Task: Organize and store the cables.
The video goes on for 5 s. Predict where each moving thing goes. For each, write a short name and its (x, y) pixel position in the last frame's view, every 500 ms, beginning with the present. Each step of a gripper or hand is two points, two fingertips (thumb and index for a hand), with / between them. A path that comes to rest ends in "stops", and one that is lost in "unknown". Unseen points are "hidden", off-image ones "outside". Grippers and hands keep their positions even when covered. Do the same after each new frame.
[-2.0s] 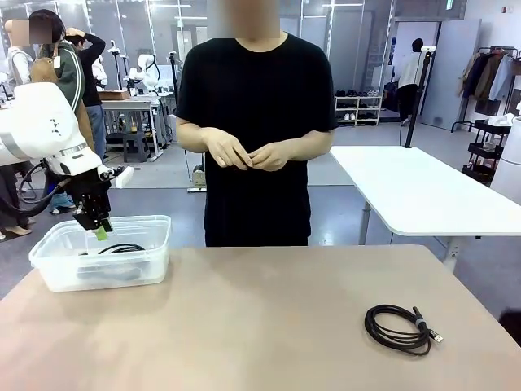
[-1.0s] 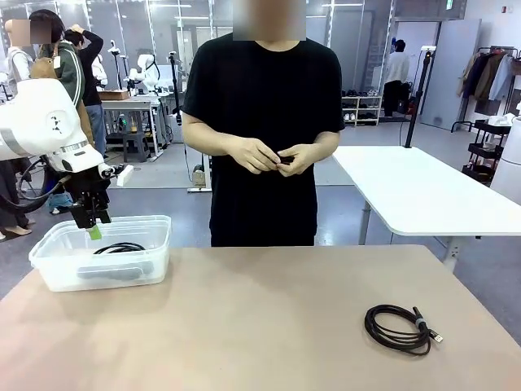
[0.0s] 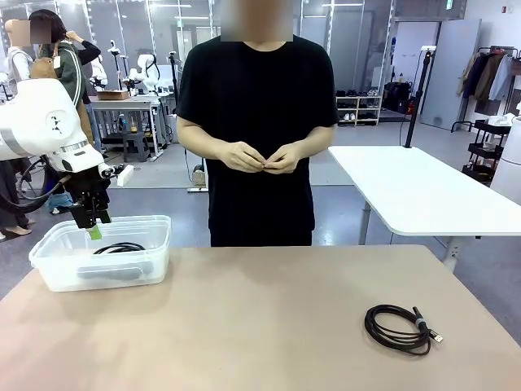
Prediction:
coiled black USB cable: (400, 330) (400, 330) (400, 330) (400, 330) (400, 330) (400, 330) (400, 330) (400, 330) (402, 329) (402, 322) (390, 306)
coiled black USB cable: (269, 165) (277, 169) (301, 173) (309, 177) (308, 192) (302, 213) (290, 241) (249, 296) (245, 311) stops
hand on the left: (260, 160)/(266, 164) (266, 165)/(272, 169) (293, 172)/(300, 178) (300, 177)/(302, 183) (297, 189)/(297, 195) (290, 206)/(286, 212) (275, 230)/(269, 235) (235, 279)/(225, 279) (246, 251)/(240, 256) (240, 234)/(238, 240) (223, 239)/(219, 247)
hand on the right: (268, 160)/(265, 166) (274, 168)/(273, 172) (301, 172)/(300, 178) (309, 174)/(309, 183) (309, 186)/(313, 197) (304, 203)/(310, 213) (303, 221)/(310, 228) (314, 237)/(317, 242) (313, 221)/(314, 228) (318, 221)/(321, 228) (326, 232)/(330, 238)
robot's left gripper: (95, 238)/(106, 223) (91, 236)/(101, 220) (72, 255)/(83, 235) (59, 268)/(69, 242) stops
robot's right gripper: outside outside (475, 283)/(477, 310) (464, 284)/(442, 301) (461, 287)/(436, 302) (457, 314)/(422, 318) (454, 321)/(416, 321) (438, 325)/(414, 325) (431, 324)/(416, 323) (427, 322)/(420, 322) (420, 300)/(413, 300)

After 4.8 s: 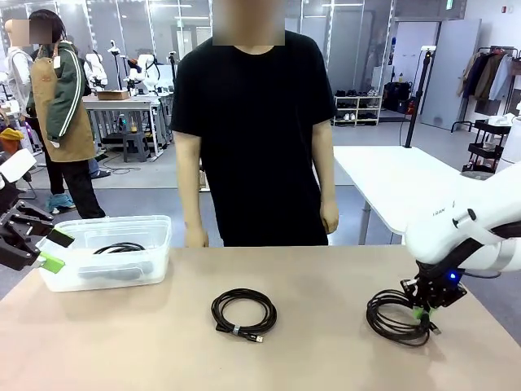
coiled black USB cable: (400, 318) (375, 289) (309, 312) (259, 331) (238, 341) (236, 350) (234, 358) (234, 363) (234, 368) stops
hand on the left: (206, 244)/(200, 253) (248, 230)/(246, 239) (247, 228)/(244, 237) (230, 237)/(227, 245) (207, 241)/(204, 249) (211, 242)/(208, 250) (216, 243)/(212, 251) (219, 242)/(215, 250) (223, 242)/(219, 249) (222, 242)/(218, 248) (217, 241)/(213, 248)
hand on the right: (325, 226)/(328, 233) (328, 241)/(332, 246) outside outside outside outside outside outside (314, 241)/(318, 248) (309, 242)/(313, 248) (303, 242)/(307, 249)
robot's left gripper: (57, 269)/(68, 243) (57, 269)/(68, 243) (57, 269)/(68, 243) (57, 269)/(68, 243) (57, 269)/(68, 243) (57, 269)/(68, 243) (57, 269)/(68, 243) (57, 269)/(68, 243) (77, 272)/(86, 248) (183, 277)/(171, 262) (268, 284)/(237, 277)
robot's right gripper: (424, 315)/(417, 314) (400, 286)/(393, 285) (337, 304)/(330, 304) (278, 325)/(271, 325) (265, 328)/(258, 328) (265, 337)/(258, 337) (267, 351)/(248, 351) (269, 351)/(242, 350) (311, 335)/(272, 332) (374, 296)/(343, 299) (438, 273)/(425, 289)

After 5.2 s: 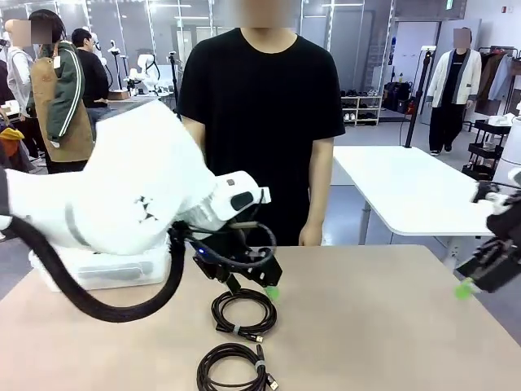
coiled black USB cable: (234, 370) (234, 370) (234, 370) (234, 370) (234, 370) (234, 370) (234, 370) (236, 370) (230, 358) (224, 343) (217, 327)
robot's left gripper: (275, 294)/(240, 288) (288, 297)/(250, 296) (283, 302)/(245, 301) (268, 332)/(227, 337) (272, 353)/(232, 362) (280, 360)/(237, 368) (279, 364)/(253, 369) (272, 365)/(256, 367) (269, 365)/(262, 366) (262, 339)/(255, 339) (256, 316)/(248, 316)
robot's right gripper: (461, 274)/(456, 294) (503, 279)/(509, 306) (498, 279)/(503, 306) stops

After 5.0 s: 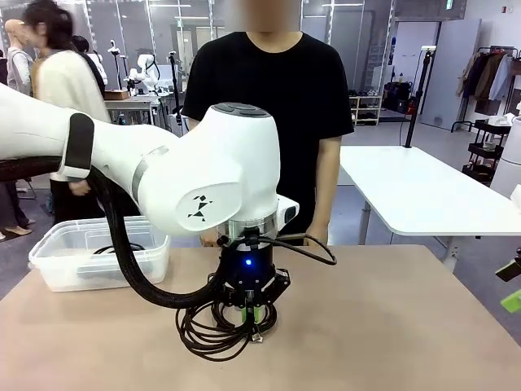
coiled black USB cable: (217, 327) (215, 325) (132, 257) (81, 235) (94, 241) (107, 246) (112, 248) stops
hand on the left: (219, 241)/(215, 248) (219, 241)/(215, 248) (220, 241)/(216, 248) (220, 241)/(216, 248) (220, 241)/(216, 249) (220, 242)/(216, 249) (221, 242)/(217, 249) (221, 242)/(217, 249) (216, 242)/(212, 249) (204, 242)/(200, 249) (195, 242)/(191, 249)
hand on the right: (305, 242)/(309, 248) (304, 242)/(309, 248) (304, 242)/(309, 248) (304, 242)/(309, 248) (304, 242)/(309, 248) (305, 242)/(309, 248) (305, 242)/(310, 248) (306, 242)/(310, 248) (301, 242)/(306, 248) (290, 242)/(295, 248) (282, 241)/(287, 248)
robot's left gripper: (256, 316)/(248, 316) (254, 315)/(246, 315) (177, 256)/(170, 256) (113, 231)/(106, 231) (123, 222)/(118, 222) (128, 232)/(108, 235) (130, 224)/(102, 228) (127, 222)/(94, 228) (129, 222)/(96, 228) (129, 222)/(96, 228) (132, 207)/(100, 207)

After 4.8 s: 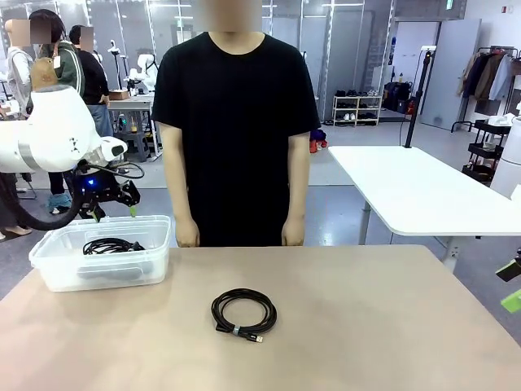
coiled black USB cable: (244, 314) (244, 314) (244, 314) (244, 314) (244, 314) (244, 314) (244, 314) (244, 314) (244, 311) (243, 297) (243, 283)
robot's left gripper: (131, 214)/(98, 218) (121, 226)/(96, 213) (127, 276)/(116, 245) (127, 276)/(116, 245) (170, 290)/(165, 252) (228, 332)/(234, 291) (236, 336)/(245, 301) (234, 341)/(241, 309) (237, 334)/(239, 326) (237, 333)/(238, 331) (242, 321)/(242, 316)

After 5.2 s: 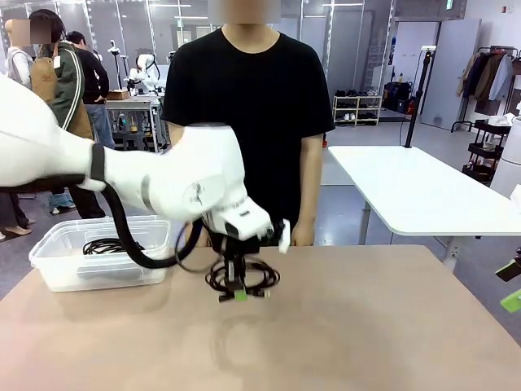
coiled black USB cable: (243, 278) (187, 200) (120, 200) (114, 221) (116, 231) (116, 231) (116, 233) (121, 246) stops
robot's left gripper: (242, 299)/(243, 295) (186, 220)/(187, 216) (119, 217)/(120, 213) (115, 236)/(114, 233) (122, 242)/(121, 239) (123, 242)/(121, 239) (123, 244)/(120, 240) (123, 247)/(114, 234) (120, 244)/(109, 229) stops

